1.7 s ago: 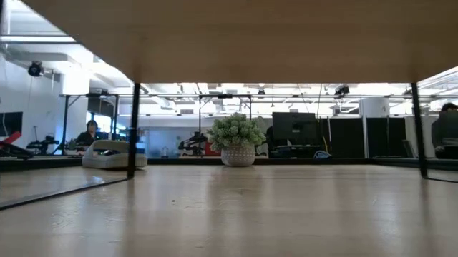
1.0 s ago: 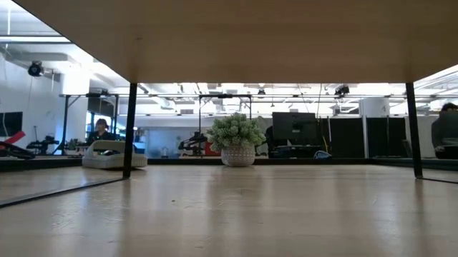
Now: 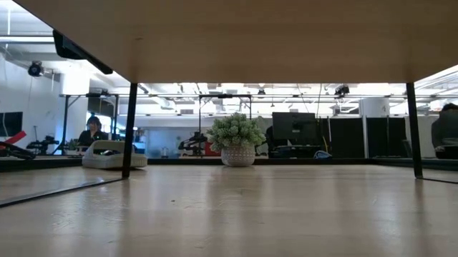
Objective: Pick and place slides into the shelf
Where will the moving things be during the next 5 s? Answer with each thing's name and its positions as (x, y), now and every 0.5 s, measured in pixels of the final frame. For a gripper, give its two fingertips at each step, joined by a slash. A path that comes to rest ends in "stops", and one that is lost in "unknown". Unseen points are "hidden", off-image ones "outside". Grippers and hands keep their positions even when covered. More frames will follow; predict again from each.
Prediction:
wooden shelf with black metal legs: (239, 44) (243, 47) (247, 49) (247, 49) (247, 49) (248, 49) (256, 51) (260, 51) stops
left gripper: (110, 72)/(120, 63) (114, 69)/(124, 60) (118, 67)/(127, 59) (117, 67)/(127, 59) (116, 67)/(126, 59) (117, 65)/(127, 58) (121, 63)/(131, 55) (127, 59)/(137, 51) stops

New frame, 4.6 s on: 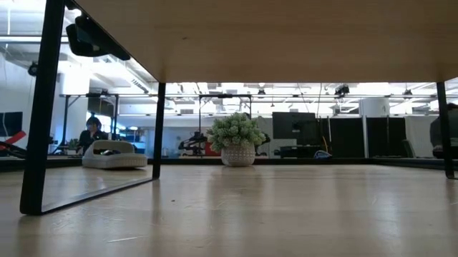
left gripper: (128, 59)/(137, 51) (130, 58)/(139, 50) (130, 58)/(139, 50) (130, 58)/(139, 50) (130, 58)/(139, 50) (120, 56)/(130, 46) (93, 51)/(105, 37) (67, 46)/(81, 27) (16, 21)/(24, 16) outside outside

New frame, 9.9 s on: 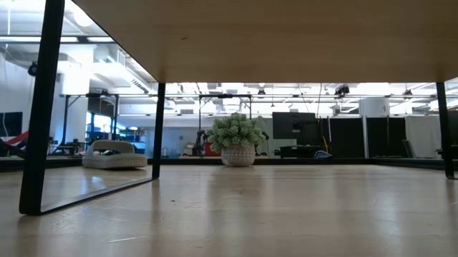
off-white slide sandal: hidden hidden hidden hidden hidden (394, 14) (419, 79) (406, 98) (384, 93) (379, 111) (372, 160)

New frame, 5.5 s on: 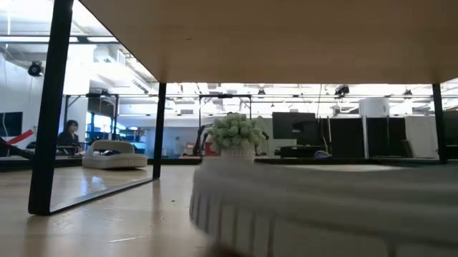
off-white slide sandal: (365, 208) (365, 205) (365, 202) (365, 200) (359, 200) (339, 194) (319, 185) (311, 183) (304, 181) stops

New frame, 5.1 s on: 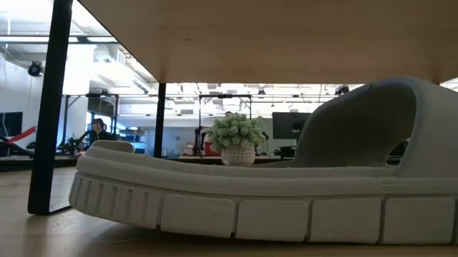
wooden shelf with black metal legs: (263, 52) (263, 52) (274, 53) (286, 53) (293, 51) (297, 49) stops
off-white slide sandal: (301, 180) (301, 180) (301, 180) (289, 182) (268, 187) (261, 189) (269, 189) (292, 181) (348, 160) (343, 182) (343, 182)
left gripper: outside (44, 119)/(52, 106) (81, 116)/(91, 101) (119, 136)/(131, 121) (155, 102)/(173, 80) outside outside (83, 241)/(98, 223) (173, 181)/(192, 157) outside outside

